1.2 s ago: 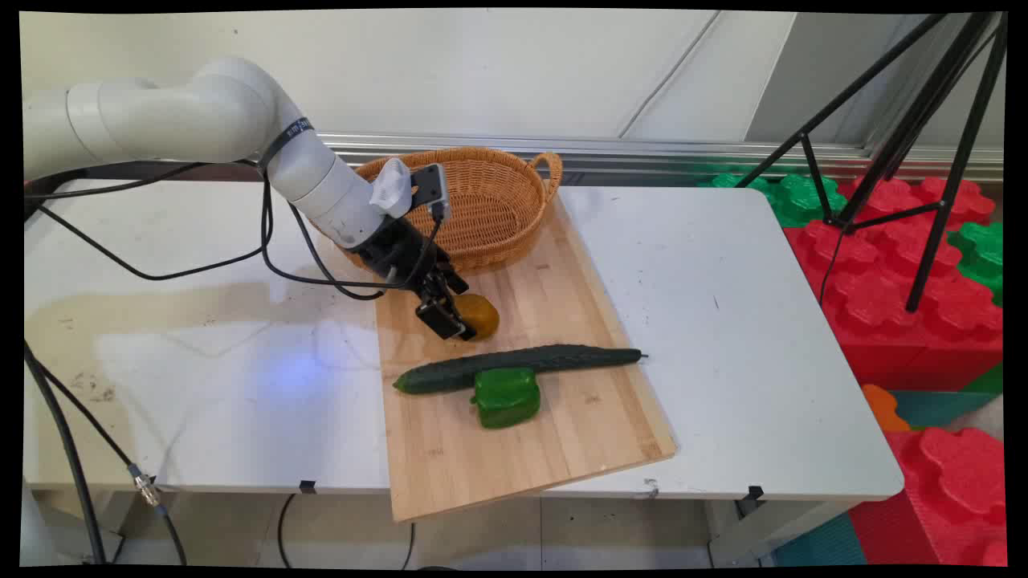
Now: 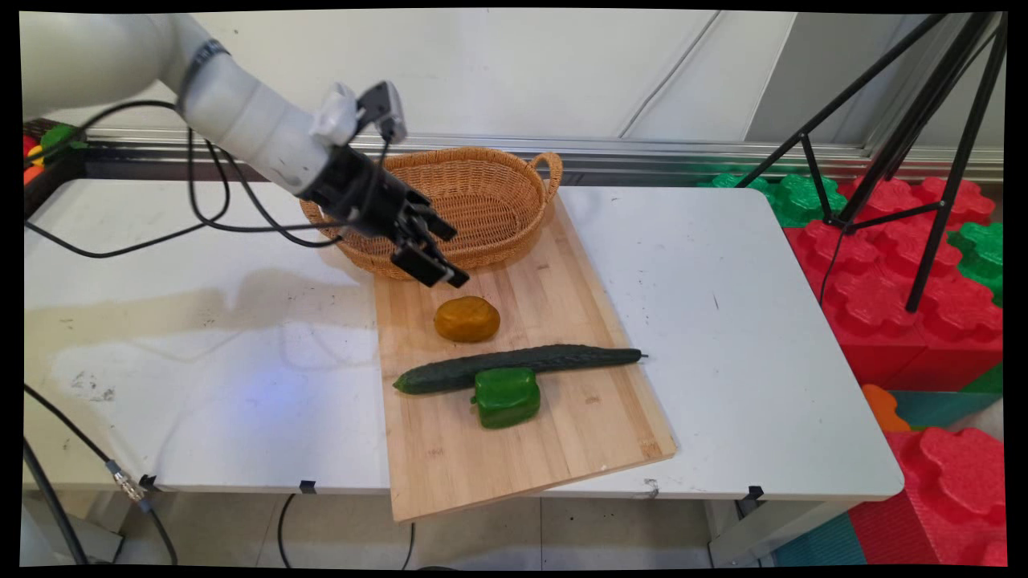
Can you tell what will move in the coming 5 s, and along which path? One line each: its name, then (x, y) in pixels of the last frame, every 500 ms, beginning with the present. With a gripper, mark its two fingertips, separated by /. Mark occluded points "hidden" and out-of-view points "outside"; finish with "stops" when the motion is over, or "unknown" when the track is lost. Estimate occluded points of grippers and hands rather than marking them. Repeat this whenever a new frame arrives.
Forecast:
black robot gripper: (464, 283)/(455, 233) (434, 263)/(425, 212) (403, 243)/(396, 192) (384, 228)/(377, 178) (381, 256)/(376, 204) (379, 318)/(377, 264) (395, 365)/(392, 310) (421, 387)/(415, 332) (436, 396)/(428, 342) (444, 393)/(438, 351) (450, 384)/(447, 360)

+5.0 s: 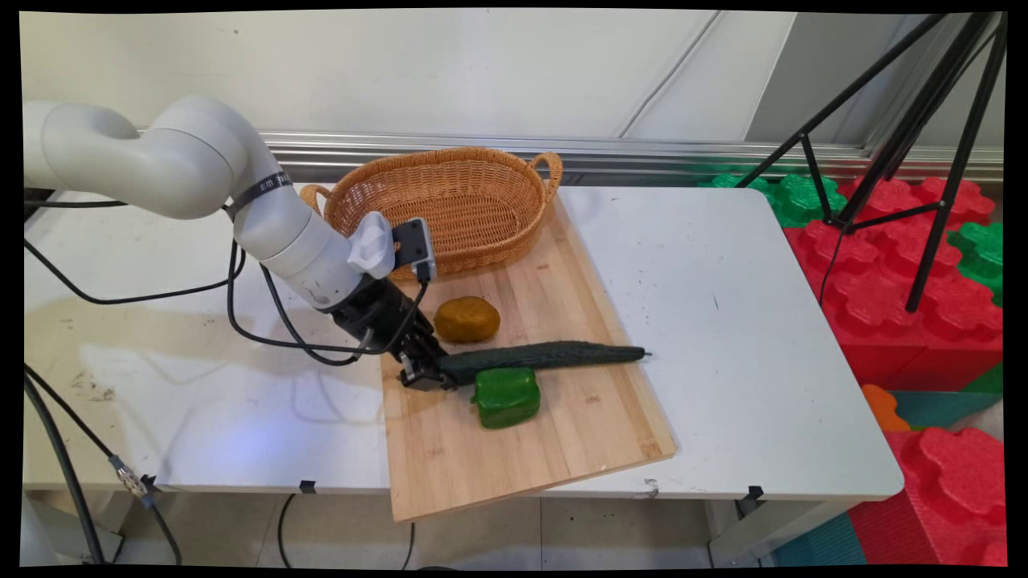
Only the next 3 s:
dark green cucumber: (520, 361) (519, 322) (513, 281) (484, 237) (447, 198) (425, 173) (434, 178)
black robot gripper: (450, 384)/(447, 360) (441, 351)/(438, 327) (430, 317)/(427, 293) (402, 277)/(399, 254) (376, 236)/(373, 216) (366, 210)/(361, 192) (381, 214)/(376, 196)

